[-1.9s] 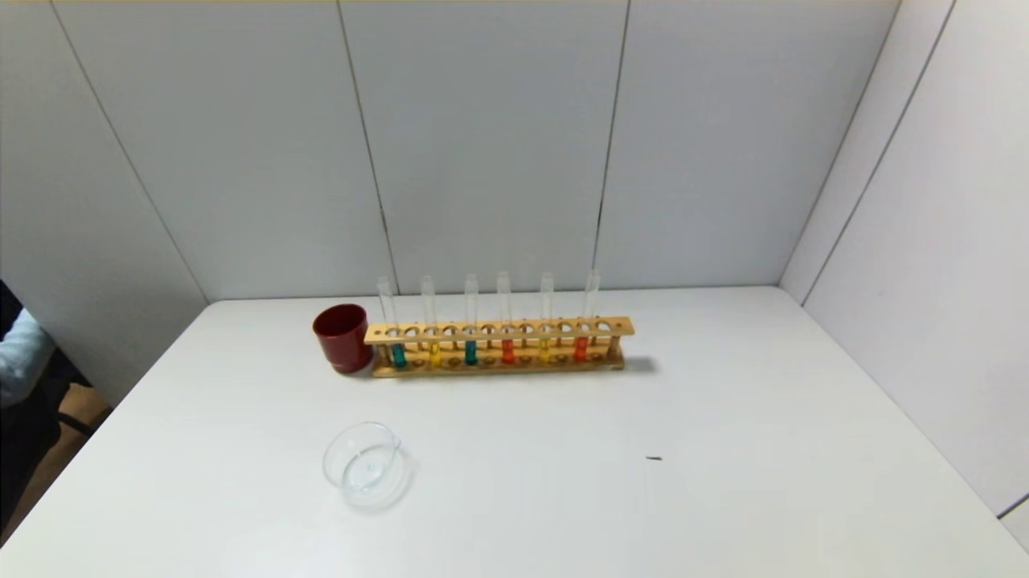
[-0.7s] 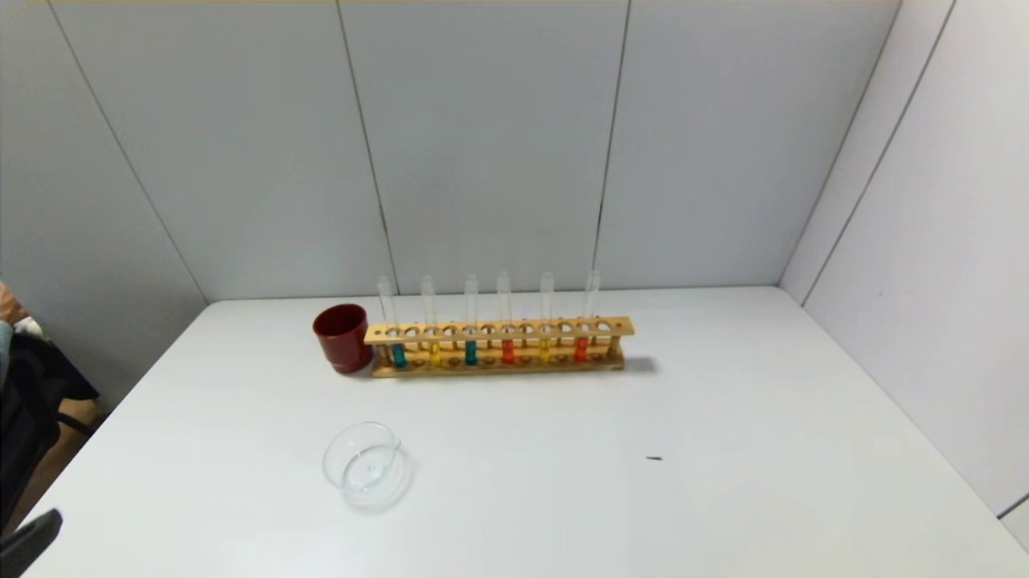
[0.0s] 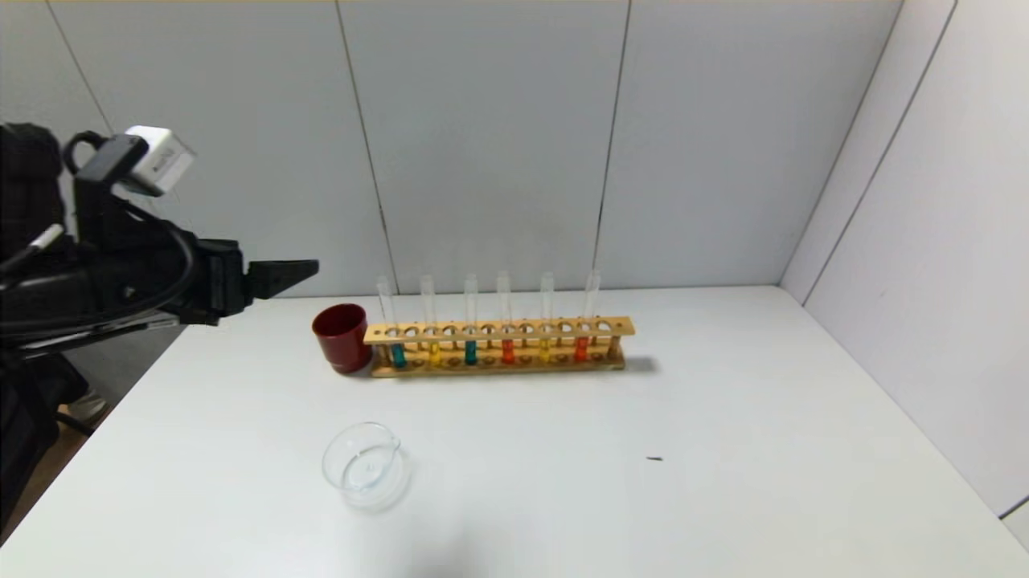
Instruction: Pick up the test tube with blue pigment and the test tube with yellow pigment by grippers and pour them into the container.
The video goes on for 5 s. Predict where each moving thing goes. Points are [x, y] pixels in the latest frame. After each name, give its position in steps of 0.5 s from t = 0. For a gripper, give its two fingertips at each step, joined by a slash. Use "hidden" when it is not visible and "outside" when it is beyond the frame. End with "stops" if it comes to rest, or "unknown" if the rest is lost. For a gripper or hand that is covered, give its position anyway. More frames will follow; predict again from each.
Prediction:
test tube with blue pigment: [391, 321] [391, 321] [391, 321] [391, 321] [391, 321] [388, 321] [378, 283] [352, 222] [331, 249] [311, 283] [293, 314]
robot's left gripper: [239, 240]/[314, 255] [321, 265]/[382, 278] [344, 284]/[400, 294] [356, 293]/[410, 302] [378, 298]/[404, 303] [387, 298]/[395, 300] [379, 257]/[388, 259] [352, 193]/[363, 195] [302, 251]/[312, 257] [303, 304]/[308, 315] [314, 310]/[316, 323]

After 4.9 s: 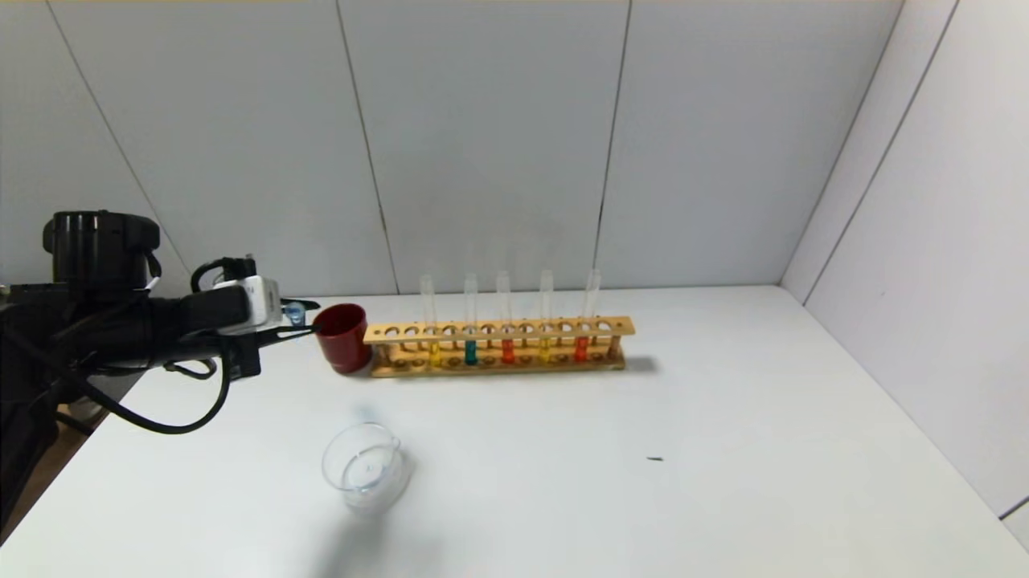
test tube with blue pigment: [293, 311] [295, 328] [309, 331] [313, 331] [328, 337] [336, 328] stops
robot's left gripper: [313, 307]/[315, 320] [316, 312]/[316, 325] [329, 324]/[327, 336] [332, 328]/[329, 339] [346, 333]/[342, 344] [356, 330]/[353, 339] stops

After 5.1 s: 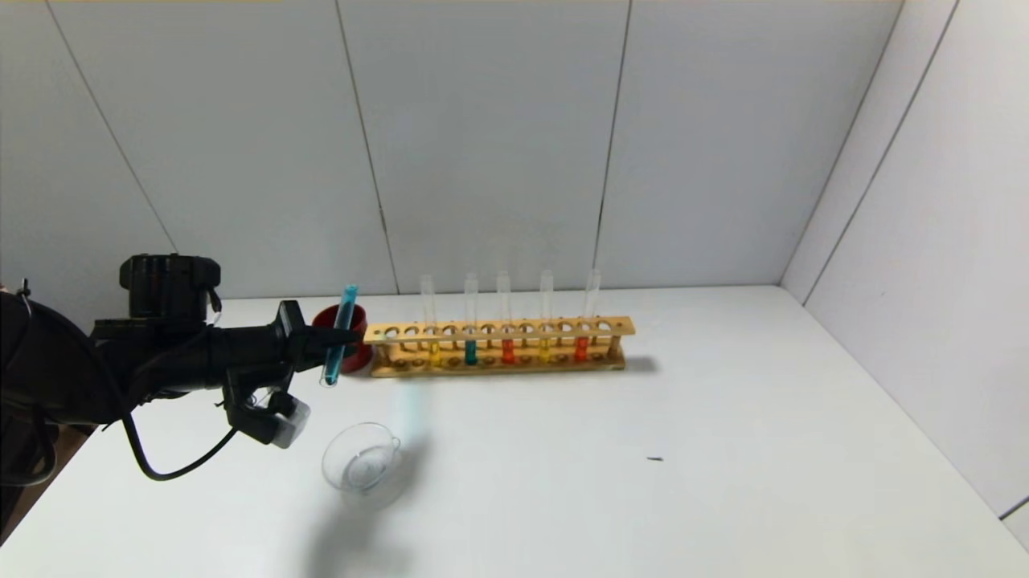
test tube with blue pigment: [339, 334] [342, 337] [341, 343] [341, 345] [340, 343] [339, 339] [336, 338] [332, 330] [312, 268] [293, 249] [298, 252]
robot's left gripper: [357, 337]/[353, 345] [358, 340]/[355, 348] [358, 345]/[354, 353] [358, 347]/[354, 355] [357, 332]/[354, 339] [356, 334]/[353, 341] [354, 331]/[351, 338] [350, 319]/[349, 329] [314, 240]/[322, 250] [296, 223]/[306, 228] [298, 225]/[307, 228]

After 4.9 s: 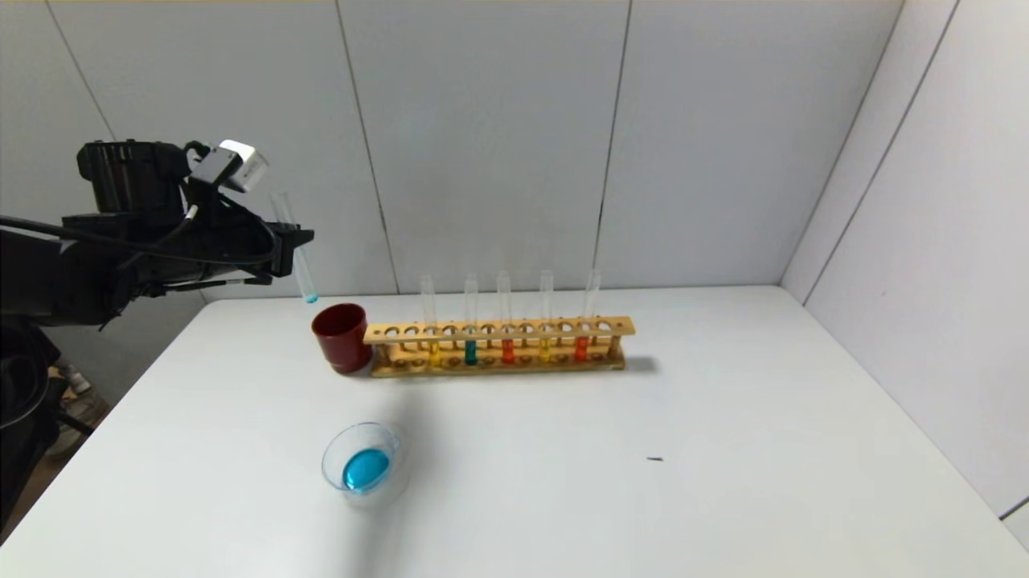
test tube with blue pigment: [296, 249] [314, 268] [325, 282] [333, 297] [343, 310] [354, 316] [354, 316] [354, 316] [354, 316] hidden hidden
robot's left gripper: [297, 224]/[307, 227] [316, 246]/[324, 249] [329, 261]/[337, 263] [338, 277]/[345, 279] [337, 286]/[356, 291] [322, 278]/[368, 291] [303, 250]/[357, 267] [356, 280]/[411, 301] [384, 288]/[436, 308] [402, 294]/[450, 312] [411, 298]/[449, 312]

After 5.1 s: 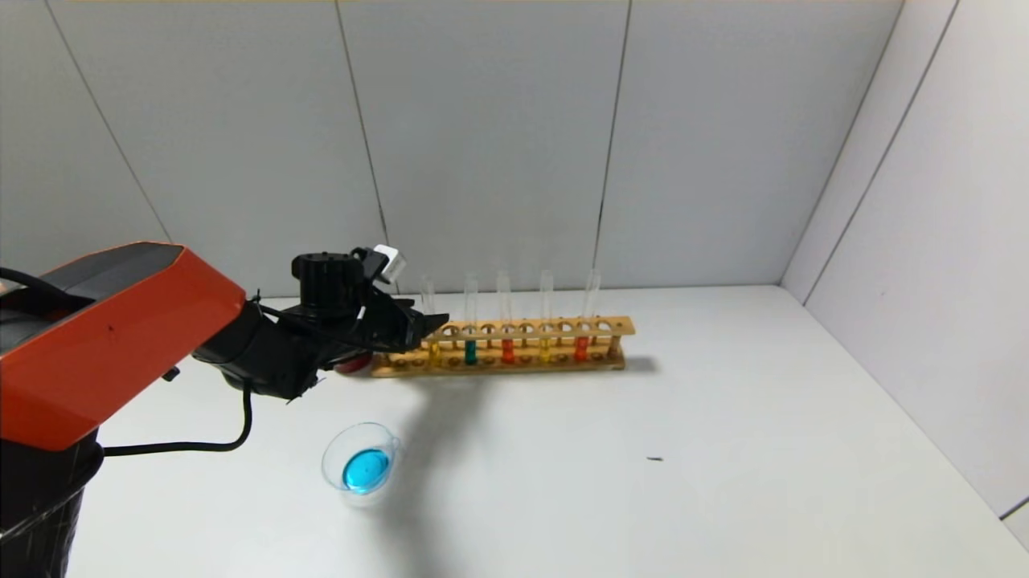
test tube with yellow pigment: [431, 320] [426, 316] [416, 298] [392, 265] [351, 261] [334, 282] [348, 307] [341, 324] [320, 331] [316, 336] [322, 340]
robot's left gripper: [413, 299]/[447, 311] [433, 301]/[440, 304] [430, 279]/[437, 282] [414, 224]/[423, 228] [364, 249]/[372, 258] [353, 266]/[358, 278] [366, 297]/[368, 310] [359, 312]/[361, 325] [337, 317]/[338, 328] [337, 323]/[338, 334] [343, 330]/[345, 341]

